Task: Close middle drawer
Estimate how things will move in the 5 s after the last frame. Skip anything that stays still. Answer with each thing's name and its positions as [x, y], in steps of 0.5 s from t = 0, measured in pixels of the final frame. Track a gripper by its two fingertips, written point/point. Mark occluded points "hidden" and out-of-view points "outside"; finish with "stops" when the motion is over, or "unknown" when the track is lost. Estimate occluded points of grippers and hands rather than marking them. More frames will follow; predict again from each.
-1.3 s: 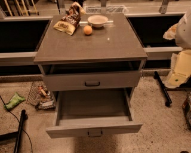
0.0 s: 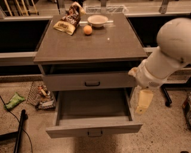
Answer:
robot gripper: [129, 73]/[138, 113] [123, 84]/[131, 122] [118, 94]/[126, 129] [115, 104]/[122, 135] [111, 115]/[119, 141] [112, 129]/[115, 139] [113, 136]/[114, 140] [113, 139]/[115, 142] [115, 137]/[116, 140] [114, 134]/[116, 137] [114, 134]/[116, 137]

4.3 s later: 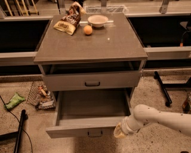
grey drawer with black handle: [94, 112] [94, 112] [94, 112] [94, 108] [93, 105] [93, 105] [93, 105] [93, 105] [93, 105] [93, 103] [93, 100]
robot gripper: [114, 134]/[116, 137] [114, 134]/[116, 137] [114, 134]/[116, 137] [115, 122]/[119, 146] [115, 120]/[119, 148] [114, 122]/[117, 143] [114, 124]/[115, 130] [114, 123]/[115, 128] [114, 121]/[114, 127] [114, 117]/[115, 127] [113, 107]/[118, 132]

